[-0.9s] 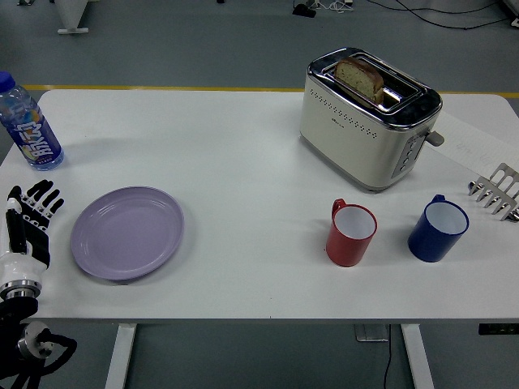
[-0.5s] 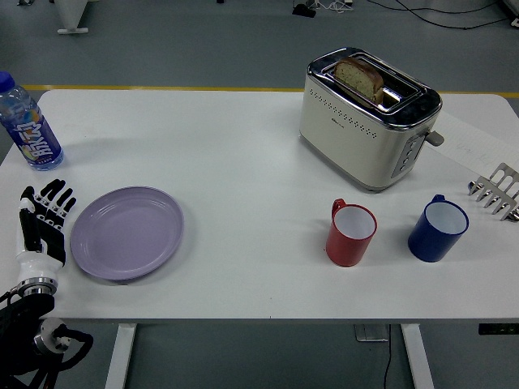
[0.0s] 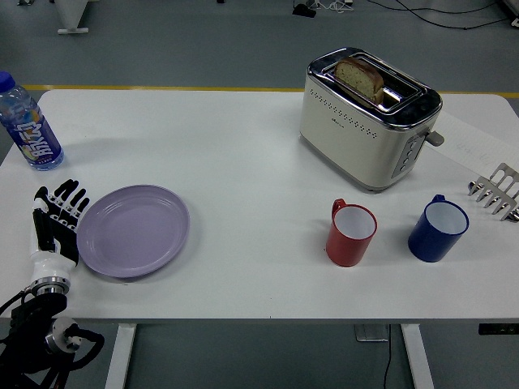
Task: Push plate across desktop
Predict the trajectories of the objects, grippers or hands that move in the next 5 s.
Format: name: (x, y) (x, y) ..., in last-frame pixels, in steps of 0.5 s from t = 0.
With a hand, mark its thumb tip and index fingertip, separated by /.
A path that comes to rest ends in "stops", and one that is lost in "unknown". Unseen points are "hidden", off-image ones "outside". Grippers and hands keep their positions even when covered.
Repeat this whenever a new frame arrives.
purple plate: (133, 231) (150, 227) (166, 226) (179, 229) (195, 237) (217, 243) (238, 250) (256, 257) (261, 260) stops
black and white robot hand: (44, 188)/(70, 181) (65, 185)/(91, 179) (83, 182)/(109, 176) (98, 187)/(124, 181) (116, 188)/(143, 184) (137, 189)/(164, 185) (159, 191)/(186, 187) (174, 192)/(201, 189) (160, 183)/(187, 180) (125, 177)/(151, 177) (61, 173)/(88, 173)

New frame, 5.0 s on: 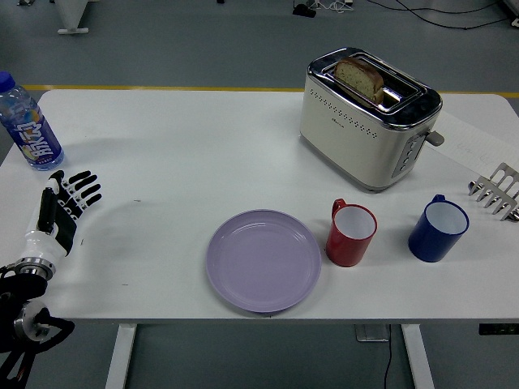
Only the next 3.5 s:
black and white robot hand: (61, 173)/(88, 173) (6, 169)/(35, 167) (0, 167)/(20, 164) (0, 164)/(21, 160) (0, 162)/(22, 158) (0, 163)/(22, 159) (0, 165)/(25, 161) (0, 166)/(26, 164)

